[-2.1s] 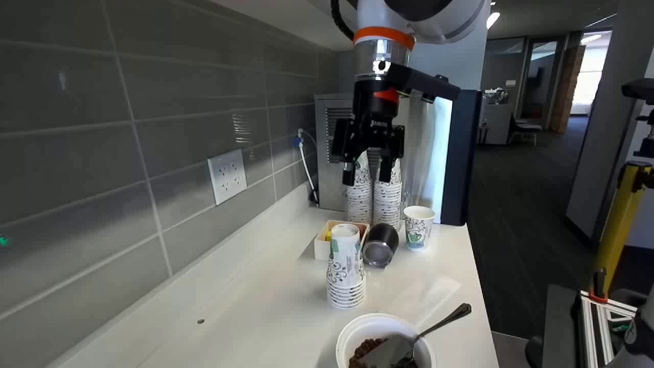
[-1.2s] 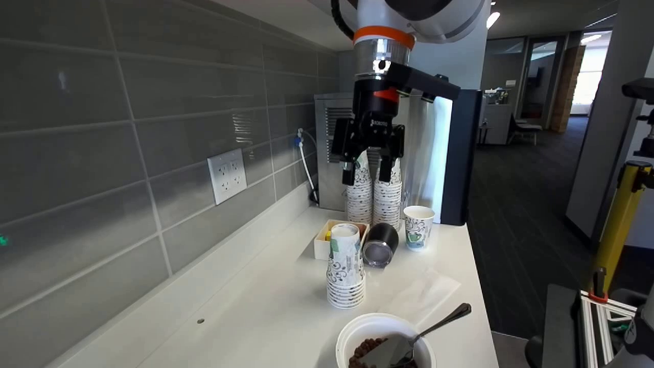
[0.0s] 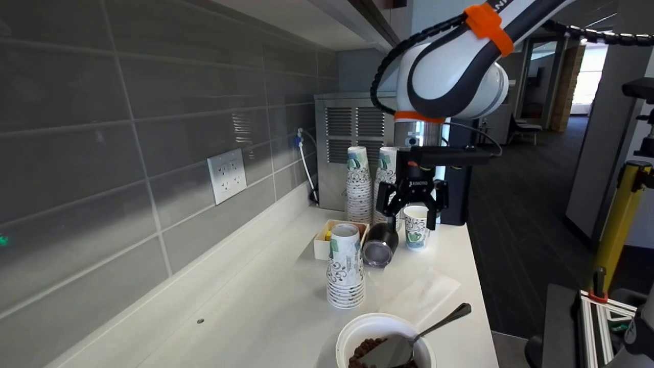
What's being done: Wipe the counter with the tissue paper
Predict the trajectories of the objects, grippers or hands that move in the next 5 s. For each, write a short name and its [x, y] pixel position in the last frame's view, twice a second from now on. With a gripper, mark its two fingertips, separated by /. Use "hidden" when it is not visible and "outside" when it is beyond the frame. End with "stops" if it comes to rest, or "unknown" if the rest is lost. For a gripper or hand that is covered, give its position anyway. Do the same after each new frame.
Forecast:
white tissue paper: [421, 297] [421, 297] [421, 297] [420, 297] [409, 292] [415, 279] [430, 279] [423, 293] [419, 289] [435, 295] [431, 305]
gripper: [429, 229]/[394, 234] [437, 269]/[401, 277] [439, 296]/[402, 307] [423, 302]/[396, 309] [404, 301]/[399, 302] [408, 285]/[404, 285] [428, 293]/[424, 294] [418, 303]/[414, 304] [404, 296]/[400, 297] [438, 302]/[434, 303] [423, 319]/[419, 321]

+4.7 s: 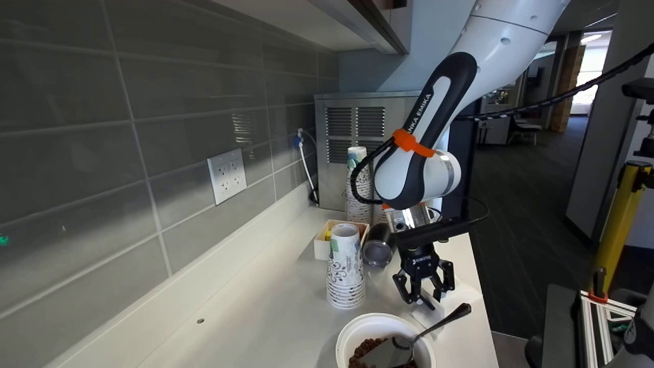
white tissue paper: [442, 305] [420, 305] [434, 302] [443, 306] [419, 288] [429, 286] [445, 295] [442, 286] [439, 277] [434, 274] [426, 267]
gripper: [438, 311]/[434, 312] [410, 317]/[406, 318] [430, 309]/[426, 310] [441, 313]/[437, 315] [412, 293]/[408, 294] [425, 294]/[421, 294] [441, 299]/[436, 300] [403, 281]/[399, 281] [423, 277]/[419, 277] [423, 284]/[419, 283] [405, 274]/[401, 273]

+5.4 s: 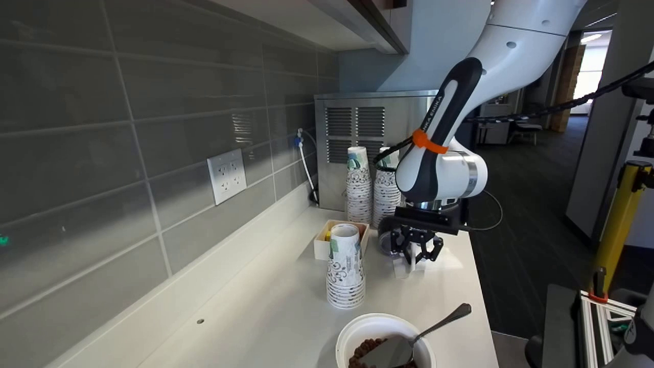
white tissue paper: [420, 262] [422, 272] [412, 268] [430, 284] [426, 292] [418, 291] [434, 304] [419, 304] [421, 312] [437, 322] [426, 315]
gripper: [413, 267]/[409, 266] [415, 279]/[411, 279] [402, 269]/[398, 268] [429, 290]/[425, 291] [418, 293]/[414, 294] [417, 291]/[414, 293] [439, 307]/[436, 310] [418, 302]/[415, 304] [423, 314]/[420, 317] [445, 324]/[442, 327] [424, 316]/[420, 318]

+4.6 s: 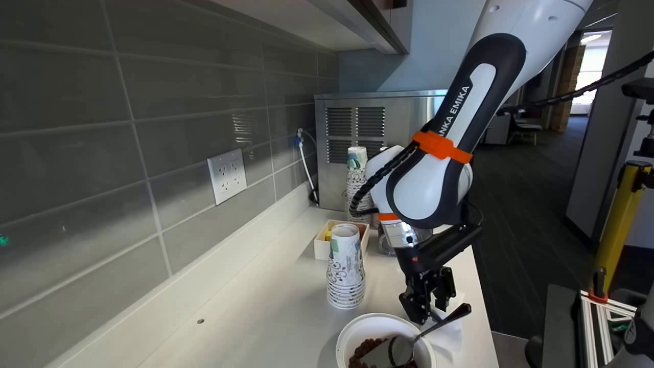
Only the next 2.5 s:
white tissue paper: [440, 324] [423, 314] [429, 311] [434, 308] stops
gripper: [443, 323]/[440, 326] [423, 317]/[420, 319] [431, 320]/[428, 323] [435, 305]/[426, 312] [440, 282]/[413, 299] [452, 262]/[422, 281]

